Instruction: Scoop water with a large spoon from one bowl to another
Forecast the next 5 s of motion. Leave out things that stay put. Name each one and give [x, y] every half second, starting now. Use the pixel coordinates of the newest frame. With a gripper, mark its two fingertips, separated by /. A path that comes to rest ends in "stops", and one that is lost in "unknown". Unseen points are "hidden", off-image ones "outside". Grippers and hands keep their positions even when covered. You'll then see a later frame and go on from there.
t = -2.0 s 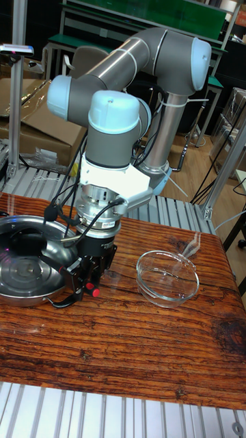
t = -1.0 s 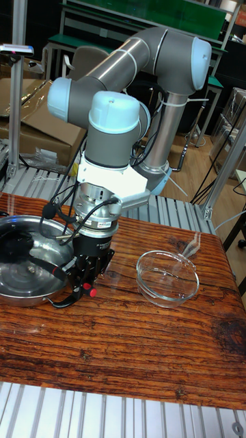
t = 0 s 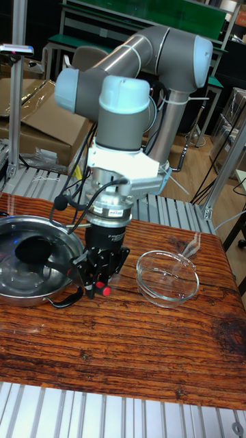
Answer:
black ladle with red-tipped handle: [58, 266] [61, 266] [64, 266] [67, 265] [72, 262] [76, 259] [76, 257] [77, 257] [79, 260] [81, 264] [82, 267]
black two-finger gripper: [90, 298]/[102, 292] [92, 294]/[105, 289] [94, 290]/[108, 286] [97, 285]/[111, 282] [101, 279]/[114, 276] [104, 272]/[118, 271] [105, 268]/[118, 266] [106, 267]/[119, 265] [108, 270]/[122, 269] [111, 273]/[124, 271] [114, 276]/[127, 274]

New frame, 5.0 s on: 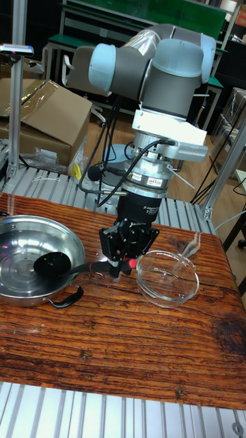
black ladle with red-tipped handle: [82, 267] [81, 264] [80, 261] [85, 258] [90, 254] [93, 251] [98, 246] [96, 249] [92, 253] [89, 258] [86, 263]
black two-finger gripper: [114, 276]/[127, 274] [112, 272]/[125, 270] [111, 268]/[124, 266] [115, 258]/[129, 257] [120, 249]/[133, 247] [124, 244]/[138, 243] [131, 242]/[144, 241] [127, 244]/[140, 243] [122, 246]/[135, 245] [117, 249]/[131, 247] [117, 258]/[130, 256]

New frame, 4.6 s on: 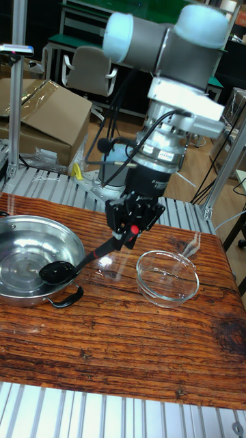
black ladle with red-tipped handle: [88, 259] [86, 264] [83, 269] [82, 273] [80, 277] [78, 278] [74, 276] [70, 274] stops
black two-finger gripper: [116, 249]/[130, 248] [117, 260]/[130, 258] [118, 270]/[130, 267] [119, 276]/[132, 273] [120, 281]/[132, 278] [118, 284]/[130, 280] [114, 283]/[126, 280] [110, 283]/[121, 279] [111, 283]/[122, 278] [113, 282]/[124, 278] [115, 282]/[125, 277]

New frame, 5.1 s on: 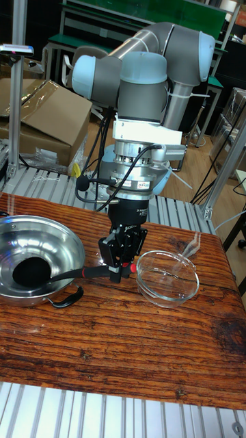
black ladle with red-tipped handle: [71, 273] [66, 274] [62, 274] [58, 274] stops
black two-finger gripper: [115, 282]/[125, 277] [115, 282]/[125, 277] [115, 283]/[126, 277] [115, 282]/[126, 276] [115, 276]/[123, 272] [116, 271]/[120, 269] [116, 266]/[119, 265] [118, 262]/[121, 261] [109, 270]/[116, 264] [97, 280]/[111, 270] [88, 289]/[106, 275]

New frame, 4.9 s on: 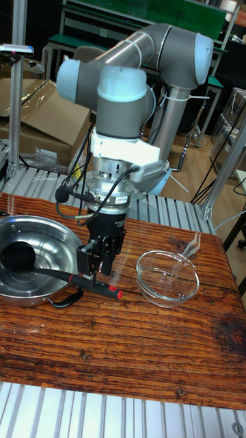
black two-finger gripper: [88, 288]/[106, 274] [88, 295]/[105, 281] [89, 303]/[104, 288] [89, 303]/[103, 289] [90, 304]/[103, 291] [91, 304]/[102, 292] [91, 303]/[102, 292] [90, 302]/[99, 292] [88, 301]/[97, 292] [85, 301]/[95, 293] [83, 299]/[94, 292]

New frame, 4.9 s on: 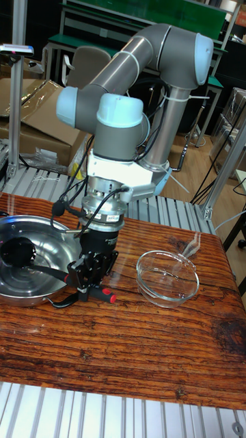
black ladle with red-tipped handle: [54, 272] [58, 269] [63, 265] [67, 262] [75, 253] [86, 247] [99, 244] [118, 242] [135, 241] [148, 245] [160, 250]
black two-finger gripper: [83, 301]/[93, 293] [87, 294]/[98, 287] [91, 286]/[103, 281] [95, 279]/[108, 275] [103, 269]/[116, 265] [113, 261]/[126, 257] [125, 258]/[138, 254] [143, 257]/[157, 254] [160, 256]/[174, 254] [172, 261]/[186, 259] [184, 266]/[198, 264]

